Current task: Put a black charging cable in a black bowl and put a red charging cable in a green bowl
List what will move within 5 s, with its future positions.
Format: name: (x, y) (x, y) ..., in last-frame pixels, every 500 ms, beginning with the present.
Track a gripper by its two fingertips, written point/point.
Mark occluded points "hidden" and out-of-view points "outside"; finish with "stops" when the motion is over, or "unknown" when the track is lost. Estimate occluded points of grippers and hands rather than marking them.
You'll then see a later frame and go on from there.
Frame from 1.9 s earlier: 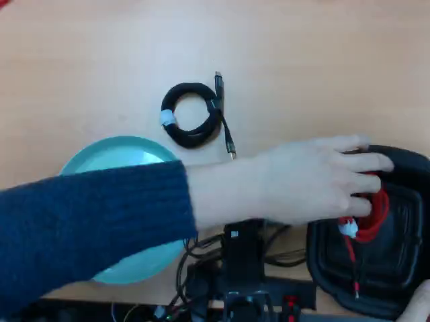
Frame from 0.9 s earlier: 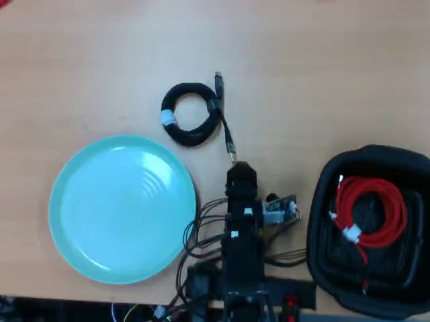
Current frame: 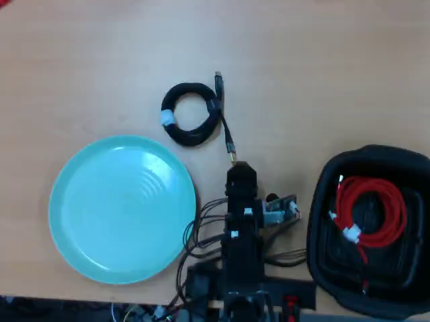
robot gripper: (239, 165)/(243, 165) (239, 165)/(243, 165) (232, 162)/(237, 162) (230, 138)/(232, 144) (276, 146)/(273, 156) (281, 143)/(275, 157) (248, 134)/(246, 150) (207, 123)/(211, 142) (183, 117)/(184, 137) (181, 119)/(175, 133) (186, 119)/(184, 128)

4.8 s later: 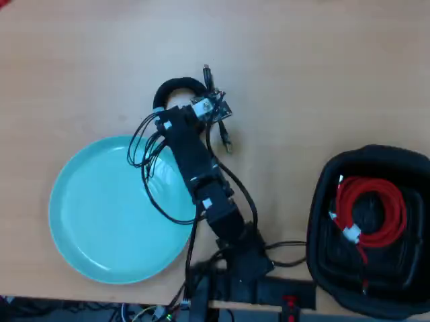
black coiled charging cable: (188, 109) (208, 105) (218, 108) (234, 105) (264, 102) (328, 113) (380, 152) (411, 213) (413, 236) (411, 242) (408, 248)
robot gripper: (179, 119)/(175, 129) (198, 117)/(197, 127) (209, 120)/(208, 130) (224, 119)/(223, 130) (251, 119)/(248, 129) (310, 128)/(303, 137) (359, 163)/(350, 169) (389, 218)/(378, 220) (393, 236)/(382, 237) (390, 240)/(379, 241) (387, 245)/(376, 245)

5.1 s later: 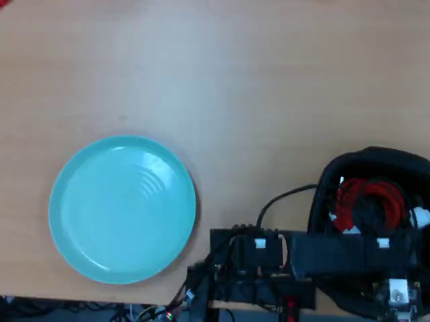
black coiled charging cable: (408, 249) (401, 245) (398, 243) (398, 243) (398, 243) (397, 242) (397, 241) (396, 239) (396, 234) (397, 226) (395, 220)
red coiled charging cable: (370, 217) (370, 217) (370, 217) (370, 217) (370, 217) (369, 216) (368, 216) (367, 216) (365, 211) (359, 203) (353, 199)
black plastic bowl: (378, 233) (378, 233) (378, 233) (378, 233) (378, 233) (377, 233) (376, 232) (376, 232) (376, 229) (376, 224) (375, 219)
robot gripper: (386, 246)/(375, 246) (386, 241)/(369, 242) (380, 227)/(360, 231) (369, 207)/(350, 213) (366, 200)/(347, 208) (365, 199)/(346, 206) (364, 198)/(344, 204) (361, 199)/(343, 203) (355, 200)/(344, 203) (348, 196)/(339, 200) (341, 194)/(332, 198)

